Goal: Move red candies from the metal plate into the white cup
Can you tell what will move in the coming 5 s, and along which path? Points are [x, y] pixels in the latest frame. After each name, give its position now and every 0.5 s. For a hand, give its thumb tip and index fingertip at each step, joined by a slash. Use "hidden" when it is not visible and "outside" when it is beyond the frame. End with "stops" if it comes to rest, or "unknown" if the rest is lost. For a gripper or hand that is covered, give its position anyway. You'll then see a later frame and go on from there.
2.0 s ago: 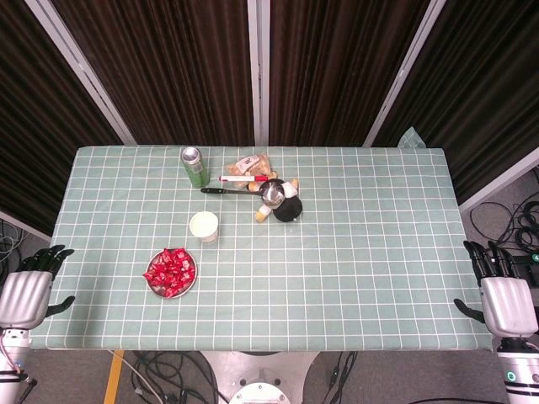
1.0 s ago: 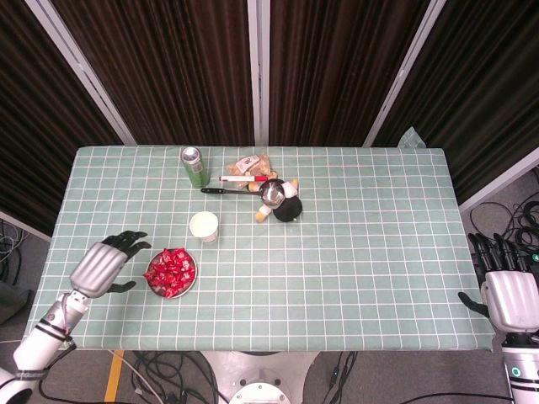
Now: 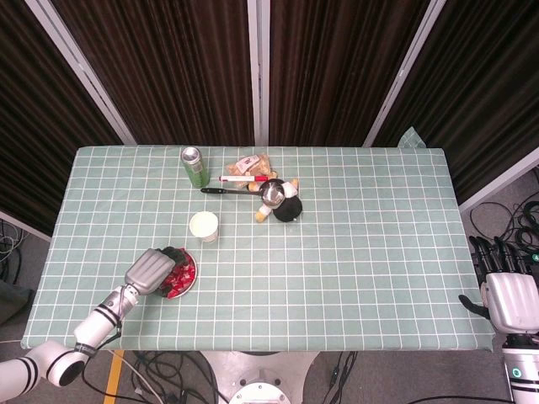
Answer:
red wrapped candy: hidden hidden [178, 268] [182, 254] [202, 228] [207, 222] hidden [207, 230] stops
left robot hand: [170, 289]/[184, 260] [173, 284]/[182, 266] [178, 276]/[185, 261] [186, 257]/[192, 248] [205, 232]/[211, 224] [210, 228]/[217, 217] [208, 231]/[218, 213] [183, 244]/[191, 226] [163, 269]/[169, 251] [158, 280]/[166, 262] [157, 280]/[165, 263]

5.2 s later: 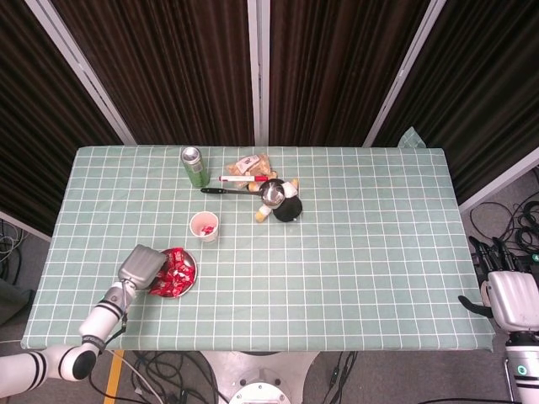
red wrapped candy: [160, 272] [162, 265] [195, 226] [208, 221] [210, 227] stops
left robot hand: [157, 280]/[164, 264] [158, 273]/[167, 258] [191, 231]/[194, 221] [205, 225]/[209, 214] [194, 227]/[202, 211] [174, 252]/[180, 236] [165, 269]/[170, 255] [166, 269]/[172, 255] [167, 269]/[174, 253] [167, 269]/[174, 256] [166, 262]/[172, 251]

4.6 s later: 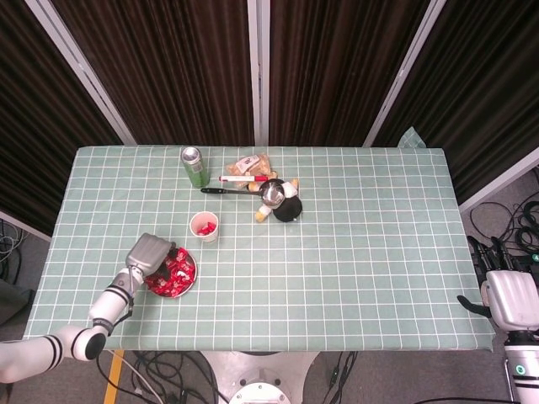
red wrapped candy: [169, 261] [169, 254] [182, 237] [199, 220] [202, 228] stops
red wrapped candy: [181, 254] [181, 254] [181, 254] [181, 254] [181, 254] [181, 254] [181, 255] [181, 256] [178, 258] [173, 257] [170, 256]
left robot hand: [167, 268]/[174, 257] [166, 260]/[171, 249] [180, 243]/[184, 233] [198, 227]/[204, 215] [195, 231]/[205, 209] [172, 257]/[178, 240] [169, 268]/[176, 252] [175, 266]/[183, 251] [175, 267]/[181, 252] [171, 266]/[177, 251] [166, 266]/[173, 249]

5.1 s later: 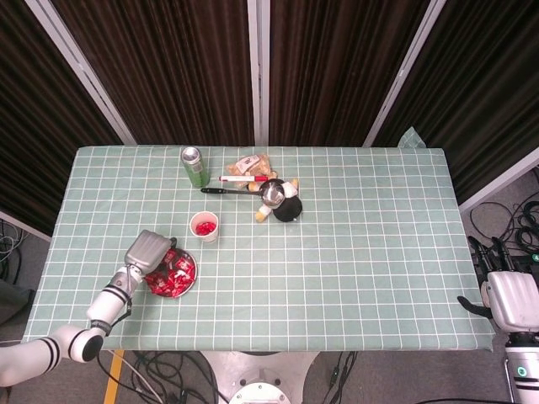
red wrapped candy: [169, 256] [167, 259] [169, 256] [182, 234] [203, 222] [207, 225] stops
left robot hand: [164, 267]/[173, 248] [165, 267]/[170, 252] [168, 262]/[172, 250] [181, 238]/[184, 228] [200, 226]/[205, 216] [205, 231]/[210, 220] [193, 229]/[203, 207] [152, 272]/[158, 253] [149, 274]/[155, 259] [149, 276]/[157, 262] [155, 275]/[165, 258]
right robot hand: [458, 298]/[469, 237] [459, 299]/[470, 238] [458, 299]/[468, 239] [451, 302]/[459, 242] [438, 307]/[437, 247] [435, 306]/[433, 247] [430, 304]/[430, 245] [430, 305]/[429, 245] [432, 304]/[432, 244] [434, 304]/[435, 244] [436, 303]/[437, 244]

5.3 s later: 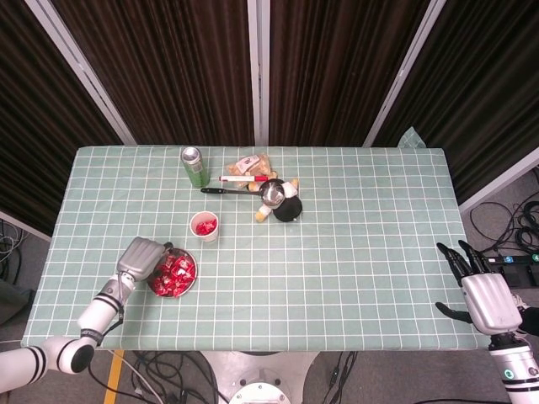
red wrapped candy: [163, 263] [166, 263] [166, 265] [177, 246] [194, 228] [202, 227] stops
left robot hand: [158, 272]/[168, 253] [160, 271]/[172, 255] [162, 272]/[169, 258] [173, 253]/[179, 240] [190, 235]/[196, 222] [195, 229]/[204, 210] [160, 260]/[170, 238] [150, 279]/[160, 258] [150, 285]/[159, 264] [151, 285]/[159, 266] [153, 279]/[158, 264]
right robot hand: [436, 303]/[437, 244] [437, 304]/[439, 244] [437, 304]/[439, 244] [437, 304]/[438, 244] [434, 306]/[433, 246] [430, 305]/[427, 245] stops

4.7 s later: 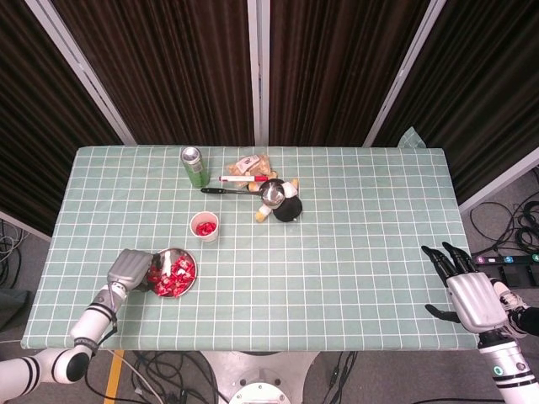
red wrapped candy: [154, 274] [155, 268] [173, 242] [193, 224] [200, 224] stops
left robot hand: [152, 284]/[158, 267] [153, 275]/[158, 261] [173, 249]/[176, 237] [194, 231]/[199, 218] [187, 232]/[194, 211] [168, 263]/[176, 243] [165, 280]/[174, 261] [168, 283]/[177, 267] [163, 281]/[172, 266] [163, 277]/[172, 263] [164, 276]/[171, 265]
right robot hand: [425, 306]/[422, 247] [428, 304]/[426, 245] [431, 303]/[430, 244] stops

